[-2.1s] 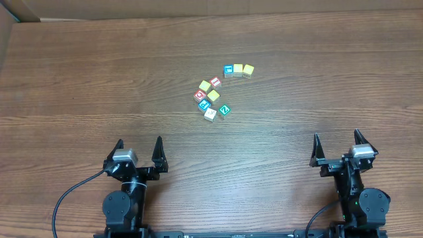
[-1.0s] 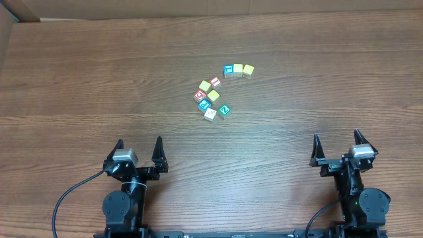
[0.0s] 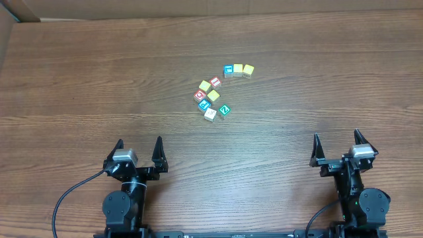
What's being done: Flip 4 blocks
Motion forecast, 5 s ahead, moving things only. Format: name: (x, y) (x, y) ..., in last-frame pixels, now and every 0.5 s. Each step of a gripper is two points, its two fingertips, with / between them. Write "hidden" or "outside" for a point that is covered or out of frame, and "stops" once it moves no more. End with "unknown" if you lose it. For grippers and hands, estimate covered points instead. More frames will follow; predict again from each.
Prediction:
robot's left gripper: (124, 141)/(157, 139) (124, 141)/(157, 139) (124, 141)/(157, 139) (125, 141)/(158, 139) (128, 146)/(161, 146) (116, 132)/(154, 130) (133, 108)/(167, 104) (160, 118)/(160, 118) (176, 116)/(178, 116) (177, 115)/(193, 112) (180, 112)/(199, 109)

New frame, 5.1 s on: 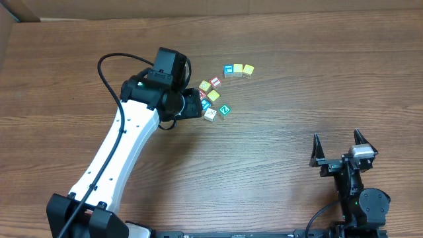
white picture block: (210, 115) (210, 115) (210, 115) (210, 115) hidden hidden hidden (207, 122) (206, 124) (209, 135) (212, 147)
robot's left gripper: (181, 110)/(200, 108) (199, 109)/(215, 109) (203, 111)/(216, 112) (205, 109)/(217, 111) (207, 111)/(217, 114) (206, 117)/(214, 119) (201, 122)/(213, 125) (203, 120)/(212, 121) (203, 124)/(209, 125) (210, 140)/(216, 142) (214, 150)/(222, 151)

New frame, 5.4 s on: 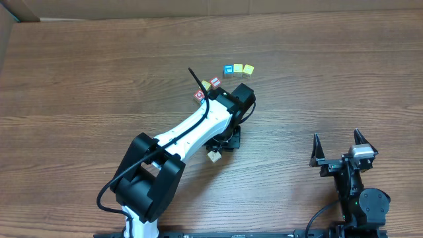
robot's left gripper: (216, 148)/(224, 149) (215, 122)/(226, 123) (203, 142)/(203, 142) (208, 150)/(208, 150) (208, 153)/(208, 153) (208, 158)/(208, 158) (204, 158)/(204, 158) (206, 103)/(223, 101) (213, 103)/(230, 101) (219, 108)/(230, 107) (216, 115)/(225, 114)

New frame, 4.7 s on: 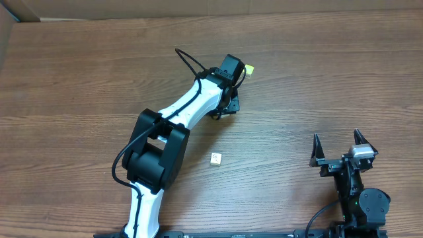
green Z block: (225, 111) (221, 113) (221, 113) (215, 121) (206, 136) (199, 153) (200, 159) (200, 159) (202, 159) (205, 160) (206, 160)
robot's left gripper: (219, 110)/(229, 109) (216, 111)/(225, 110) (216, 110)/(225, 109) (215, 114)/(219, 114) (199, 132)/(205, 133) (197, 151)/(202, 152) (195, 154)/(207, 154) (188, 151)/(188, 151) (189, 159)/(189, 159) (197, 156)/(197, 156) (194, 164)/(194, 164)

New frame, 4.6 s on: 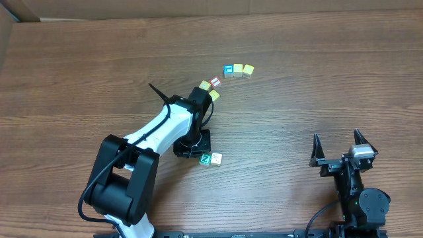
robot's left gripper: (197, 157)/(198, 157) (194, 164)/(195, 164) (198, 162)/(198, 162) (195, 155)/(195, 155) (136, 111)/(158, 101) (89, 124)/(118, 100) stops
robot's right gripper: (316, 134)/(354, 130) (316, 134)/(353, 130) (316, 134)/(353, 130) (316, 134)/(353, 130) (316, 134)/(353, 130) (316, 134)/(354, 130) (316, 134)/(353, 130) (315, 134)/(353, 129) (310, 133)/(345, 126) (295, 91)/(320, 95) (242, 120)/(242, 120)

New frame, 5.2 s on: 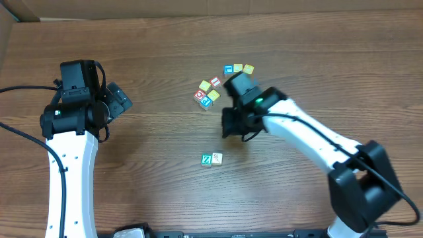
robot's right gripper: (229, 128)/(229, 128) (220, 135)/(220, 135) (220, 140)/(220, 140) (220, 147)/(220, 147) (219, 148)/(220, 148) (220, 150)/(221, 149) (218, 151)/(219, 150) (218, 152)/(220, 152) (220, 142)/(231, 142) (218, 93)/(239, 93) (199, 85)/(224, 81)

